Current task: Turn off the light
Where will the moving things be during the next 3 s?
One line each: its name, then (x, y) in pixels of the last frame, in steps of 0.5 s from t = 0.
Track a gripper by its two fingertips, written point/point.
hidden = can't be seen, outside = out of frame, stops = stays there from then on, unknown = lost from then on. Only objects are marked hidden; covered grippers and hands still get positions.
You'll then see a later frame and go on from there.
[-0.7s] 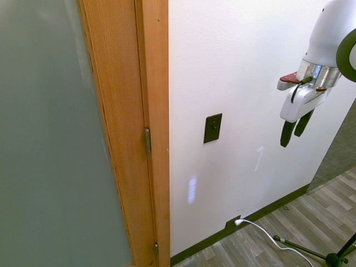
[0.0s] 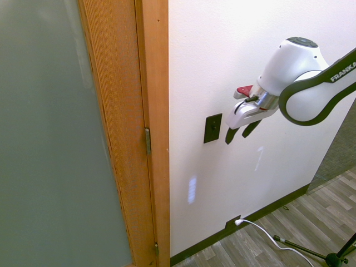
robot gripper with black fingers: (228, 144)/(244, 137) (214, 137)/(232, 131) (210, 132)/(223, 128) (212, 133)/(217, 131) (211, 137)/(214, 137) (209, 143)/(211, 142) (206, 149)/(208, 148)

